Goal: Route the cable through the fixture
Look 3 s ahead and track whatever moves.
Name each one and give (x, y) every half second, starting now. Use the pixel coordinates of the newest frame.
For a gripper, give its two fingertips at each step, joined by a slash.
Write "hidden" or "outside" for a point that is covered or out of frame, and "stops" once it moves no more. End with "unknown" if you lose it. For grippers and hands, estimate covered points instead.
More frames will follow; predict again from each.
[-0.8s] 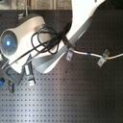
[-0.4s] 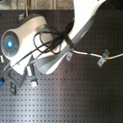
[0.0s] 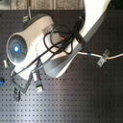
robot's right gripper: (38, 56)/(39, 55) (37, 55)/(37, 54) (35, 55)/(36, 54) (36, 62)/(37, 61) (36, 58)/(37, 57) (34, 56)/(35, 55) (36, 57)/(36, 57)

